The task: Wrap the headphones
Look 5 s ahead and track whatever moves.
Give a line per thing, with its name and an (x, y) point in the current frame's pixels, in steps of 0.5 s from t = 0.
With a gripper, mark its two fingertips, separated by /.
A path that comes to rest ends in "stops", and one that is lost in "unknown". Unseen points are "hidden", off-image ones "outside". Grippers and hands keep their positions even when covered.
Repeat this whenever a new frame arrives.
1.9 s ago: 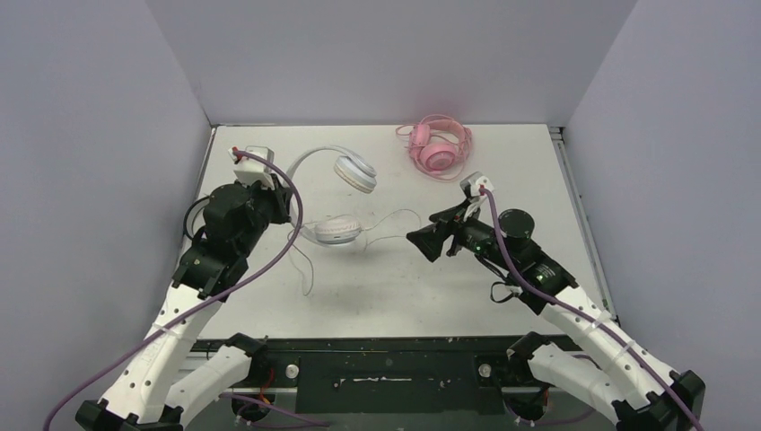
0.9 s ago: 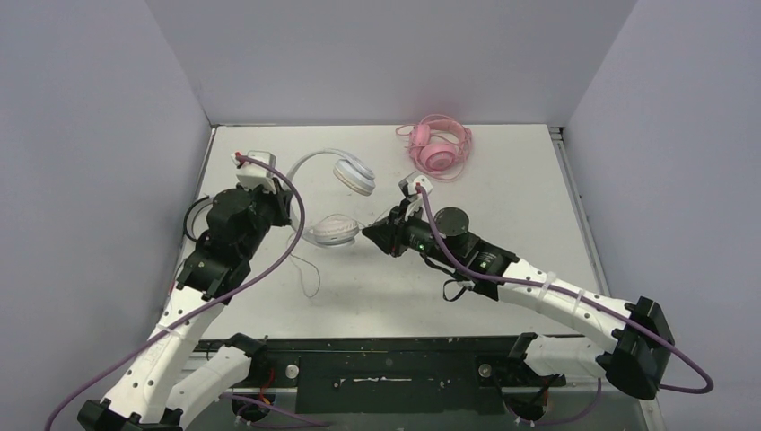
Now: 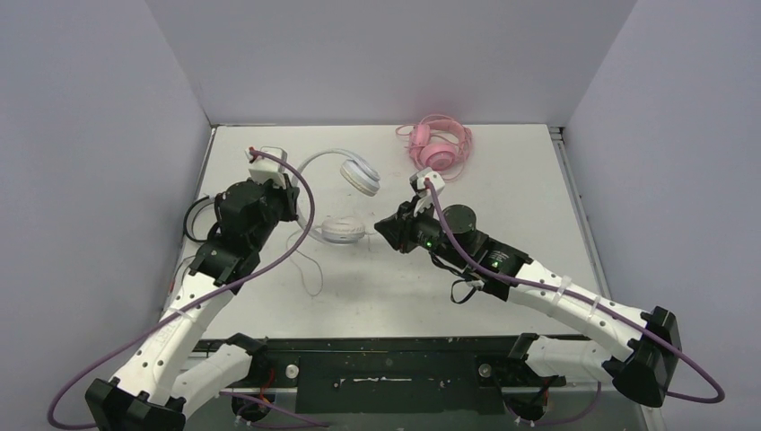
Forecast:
white wired headphones: (339, 199) (338, 198) (338, 198) (338, 197) (339, 197) (331, 197) (313, 194) (299, 185) (295, 169) (290, 149) (279, 121)
robot's left gripper: (294, 187)/(297, 187) (294, 187)/(297, 188) (293, 187)/(295, 187) (293, 186)/(296, 187) (293, 186)/(296, 187) (292, 192)/(295, 192) (277, 197)/(280, 197) (255, 183)/(258, 183) (281, 185)/(284, 185) (230, 160)/(233, 159) (228, 141)/(231, 140)
robot's right gripper: (376, 224)/(380, 222) (376, 222)/(386, 216) (368, 231)/(377, 225) (364, 242)/(375, 235) (365, 238)/(367, 236) (368, 220)/(370, 219) (384, 207)/(386, 206) (434, 201)/(470, 203) (393, 221)/(427, 207) (383, 251)/(415, 235) (364, 252)/(393, 237)

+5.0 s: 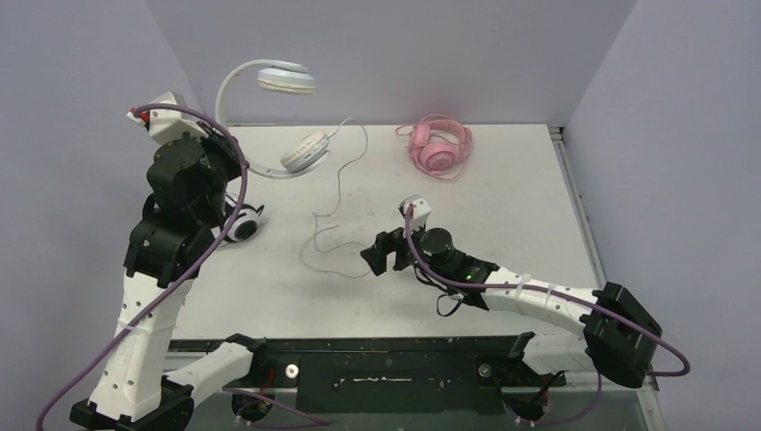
white wired headphones: (278, 119) (264, 97) (245, 84) (253, 107) (267, 136) (305, 177) (339, 216) (340, 223) (337, 234) (334, 247) (334, 254)
robot's left gripper: (228, 139)/(231, 137) (215, 126)/(218, 124) (187, 109)/(190, 108) (158, 110)/(162, 108) (227, 159)/(230, 158) (294, 232)/(296, 231) (305, 231)/(307, 230) (307, 236)/(309, 234) (302, 250)/(304, 249) (299, 265)/(301, 263) (295, 273)/(306, 267)
robot's right gripper: (361, 253)/(391, 237) (362, 265)/(392, 249) (360, 265)/(382, 253) (376, 257)/(382, 255) (461, 230)/(463, 230) (467, 213)/(495, 218) (458, 219)/(489, 228) (431, 228)/(464, 231) (417, 223)/(450, 222) (388, 241)/(419, 232) (358, 261)/(391, 247)

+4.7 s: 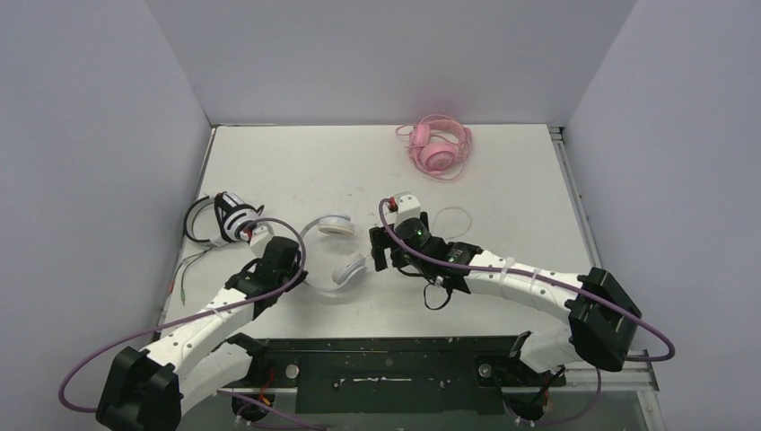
robot's left gripper: (299, 271)/(301, 270) (283, 271)/(313, 254) (272, 268)/(304, 252) (272, 262)/(306, 248) (274, 253)/(309, 242) (280, 264)/(312, 252) (286, 278)/(314, 266) (288, 274)/(315, 263) (290, 274)/(313, 264) (297, 274)/(314, 267) (306, 269)/(308, 268)
robot's right gripper: (373, 253)/(404, 241) (357, 260)/(390, 247) (367, 252)/(402, 243) (376, 252)/(413, 245) (359, 243)/(397, 233) (343, 251)/(377, 235) (346, 255)/(377, 239) (343, 269)/(375, 257) (347, 264)/(372, 260) (352, 263)/(374, 261) (352, 265)/(378, 262)

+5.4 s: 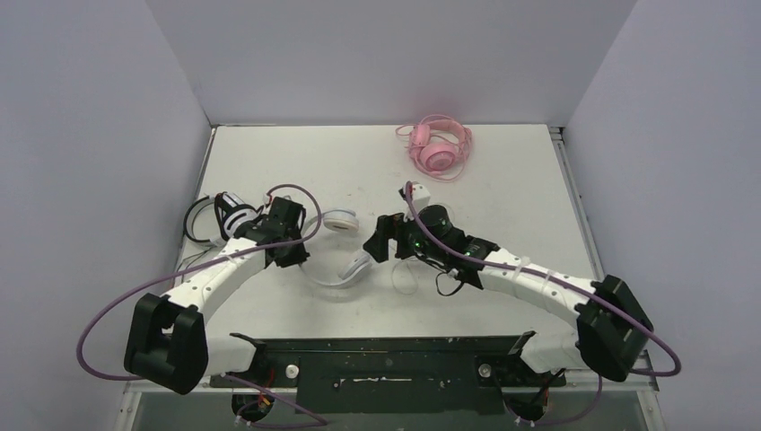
white wired headphones: (337, 249) (334, 227) (336, 225) (341, 219) (347, 229) (361, 242) (369, 254) (374, 261) (376, 252) (381, 241) (387, 227)
robot's left gripper: (299, 260)/(302, 259) (292, 235)/(295, 235) (294, 232)/(297, 231) (303, 224)/(306, 223) (310, 233)/(313, 233) (325, 233)/(328, 234) (337, 236)/(339, 237) (340, 237)/(342, 239) (339, 229)/(342, 231) (346, 219)/(348, 221) (351, 213)/(354, 214)
robot's right gripper: (365, 245)/(394, 236) (408, 235)/(443, 226) (410, 249)/(443, 239) (402, 243)/(425, 233) (416, 204)/(418, 204) (381, 205)/(384, 201) (383, 203)/(393, 192) (385, 199)/(394, 189) (405, 210)/(423, 194) (395, 229)/(414, 201) (381, 210)/(392, 191)

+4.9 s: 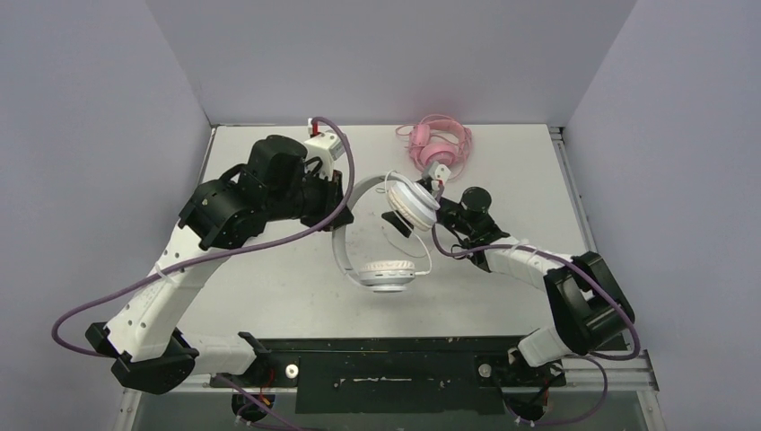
white wired headphones: (385, 233) (392, 211) (372, 166) (366, 158) (351, 154) (338, 165) (335, 179) (332, 178) (324, 153) (320, 152) (338, 182)
robot's left gripper: (350, 216)/(352, 217) (355, 197)/(358, 198) (328, 161)/(331, 161) (326, 168)/(329, 167) (312, 163)/(314, 162) (298, 174)/(301, 173) (295, 180)/(298, 179) (291, 185)/(295, 185) (281, 162)/(284, 161) (276, 158)/(279, 157) (298, 185)/(301, 186)
robot's right gripper: (382, 214)/(397, 190) (378, 212)/(379, 210) (372, 259)/(373, 256) (355, 282)/(355, 279) (355, 279)/(356, 276) (335, 263)/(335, 259) (333, 233)/(334, 230) (345, 205)/(345, 203) (354, 264)/(354, 263) (364, 269)/(365, 268) (352, 230)/(352, 228)

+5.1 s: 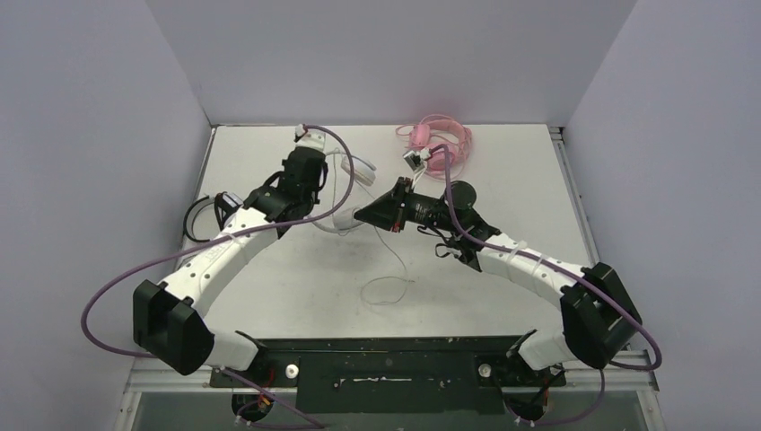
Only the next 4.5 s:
white wired headphones: (345, 193) (353, 204) (361, 214) (367, 225) (372, 237) (374, 246) (373, 242) (373, 233) stops
robot's left gripper: (300, 185)/(304, 186) (309, 192)/(313, 193) (322, 200)/(325, 202) (327, 211)/(330, 213) (335, 224)/(338, 226) (338, 231)/(340, 233) (334, 222)/(337, 223) stops
robot's right gripper: (354, 215)/(355, 214) (368, 190)/(368, 190) (375, 186)/(375, 185) (386, 195)/(387, 194) (394, 195)/(397, 193) (404, 193)/(412, 188) (412, 216)/(437, 204) (405, 216)/(427, 203) (393, 218)/(409, 209) (388, 224)/(390, 223)

